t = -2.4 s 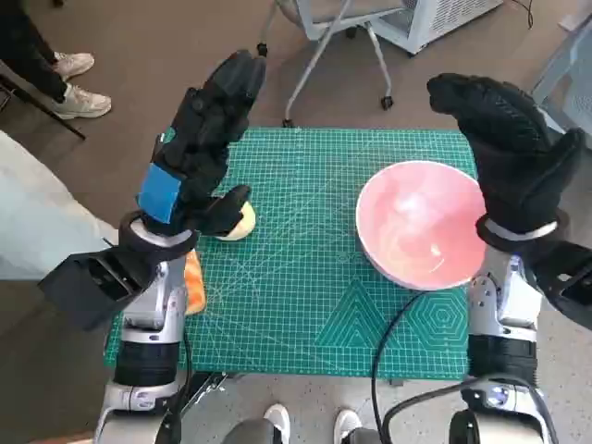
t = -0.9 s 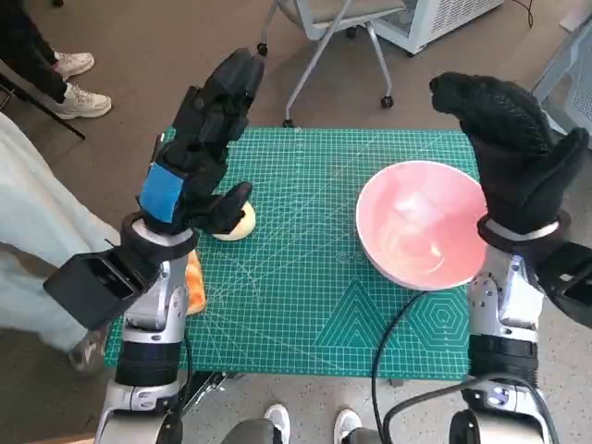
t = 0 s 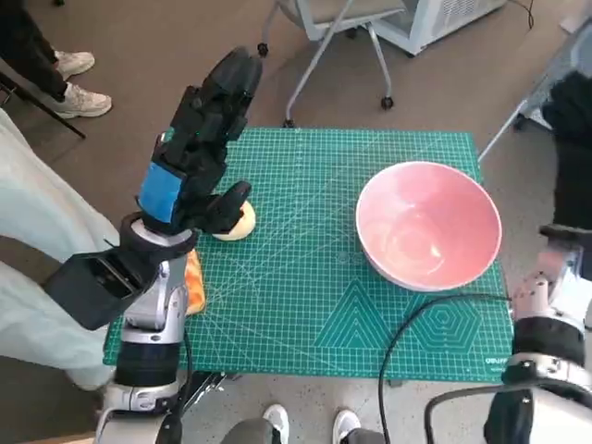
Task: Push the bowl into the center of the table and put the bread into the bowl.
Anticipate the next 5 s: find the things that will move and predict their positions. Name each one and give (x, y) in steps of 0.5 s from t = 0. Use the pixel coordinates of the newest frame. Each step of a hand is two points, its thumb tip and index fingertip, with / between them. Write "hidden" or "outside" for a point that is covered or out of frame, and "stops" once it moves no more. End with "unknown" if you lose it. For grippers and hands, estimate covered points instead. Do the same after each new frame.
pink bowl: (428, 227) (425, 225) (420, 224) (409, 224) (376, 226) (352, 227) (332, 228) stops
left robot hand: (246, 185)/(256, 58) (241, 186)/(251, 60) (234, 186)/(243, 62) (228, 188)/(235, 63) (217, 198)/(218, 69) (205, 203)/(200, 79) (203, 203)/(195, 81) (210, 203)/(204, 87) (221, 197)/(219, 77) (230, 194)/(234, 69) (239, 190)/(249, 61)
right robot hand: (590, 120)/(551, 92) (576, 148)/(539, 122) (553, 167)/(510, 150) (529, 178)/(483, 168) (494, 171)/(448, 162) (471, 162)/(425, 154) (452, 157)/(407, 150) (468, 145)/(420, 137) (509, 106)/(446, 87) (520, 119)/(430, 90) (532, 131)/(413, 92)

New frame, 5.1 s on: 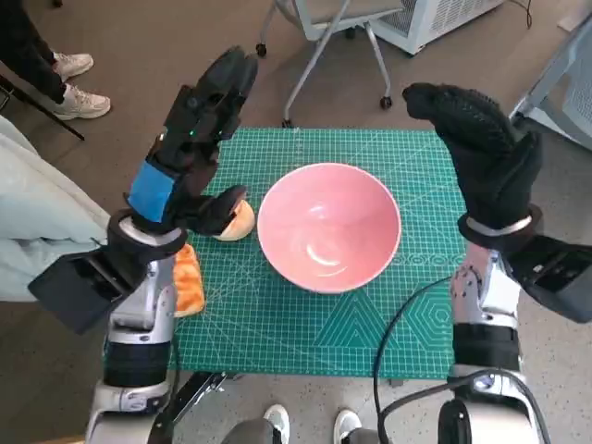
left robot hand: (241, 190)/(253, 59) (174, 204)/(188, 86) (132, 249)/(167, 154) (118, 272)/(175, 196) (130, 292)/(195, 236) (139, 290)/(206, 244) (153, 294)/(217, 259) (164, 295)/(223, 270) (169, 297)/(218, 285) (169, 298)/(209, 291) (166, 300)/(206, 291)
right robot hand: (535, 134)/(409, 92) (535, 133)/(407, 91) (522, 132)/(395, 96) (516, 130)/(392, 94) (520, 122)/(393, 92) (522, 121)/(395, 92) (523, 121)/(397, 92) (525, 124)/(399, 94) (529, 133)/(401, 96) stops

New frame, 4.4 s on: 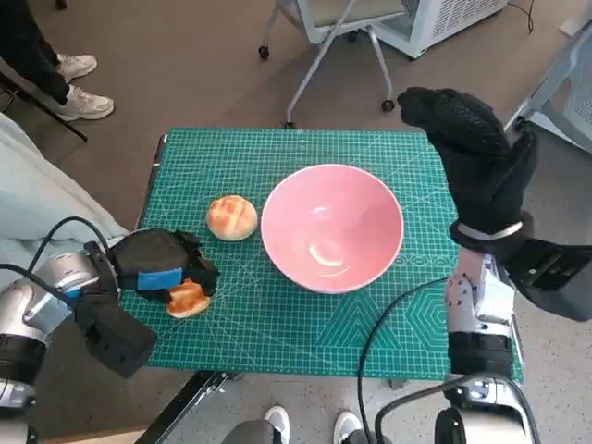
long ridged bread roll: (180, 281) (178, 282) (178, 272) (172, 241) (174, 227) (196, 205) (271, 174) (291, 181) (311, 189) (340, 209) (338, 232)
left robot hand: (169, 298)/(210, 291) (167, 299)/(207, 291) (166, 290)/(202, 282) (161, 263)/(197, 251) (161, 251)/(197, 239) (182, 226)/(222, 217) (253, 194)/(298, 191) (275, 201)/(318, 194) (297, 208)/(339, 198) (302, 210)/(363, 175) (274, 203)/(349, 140)
right robot hand: (531, 134)/(402, 97) (531, 135)/(403, 98) (529, 137)/(403, 101) (535, 140)/(408, 102) (540, 142)/(413, 100) (536, 140)/(411, 100) (539, 141)/(413, 100) (549, 145)/(423, 103) (559, 150)/(432, 106) stops

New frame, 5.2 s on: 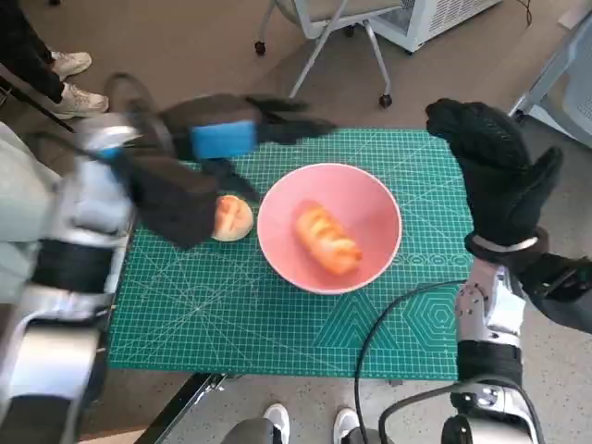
round bread bun: (230, 217) (230, 217) (230, 217) (230, 217) (230, 217) (230, 217) (230, 217) (230, 217) (230, 217) (219, 202) (223, 157)
left robot hand: (257, 198)/(333, 127) (200, 199)/(258, 117) (179, 208)/(227, 129) (183, 222)/(224, 148) (194, 228)/(234, 159) (206, 231)/(242, 170) (216, 234)/(249, 183) (222, 236)/(254, 194) (225, 237)/(254, 201) (215, 222)/(241, 187) (207, 177)/(245, 137)

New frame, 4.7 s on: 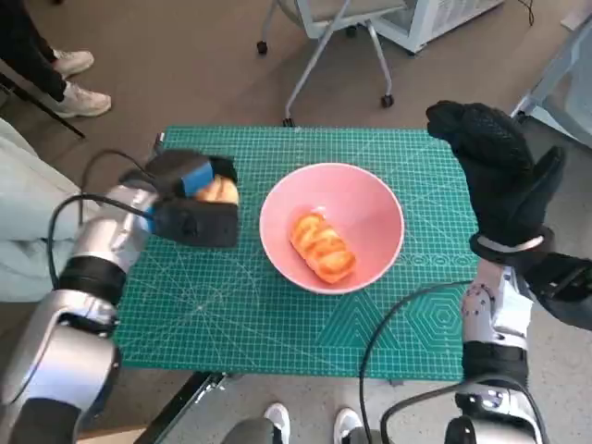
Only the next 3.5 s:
round bread bun: (214, 194) (229, 131) (298, 176) (332, 206) (339, 219) (347, 223) stops
left robot hand: (209, 215)/(235, 179) (205, 152)/(252, 109) (274, 188)/(326, 155) (308, 216)/(360, 187) (318, 233)/(367, 188) (322, 221)/(352, 138) (297, 207)/(313, 89) (253, 201)/(266, 56)
right robot hand: (560, 149)/(432, 111) (557, 147)/(430, 111) (554, 143)/(428, 107) (555, 142)/(428, 105) (559, 144)/(430, 106) (560, 143)/(429, 104) (558, 136)/(425, 97) (555, 126)/(420, 86)

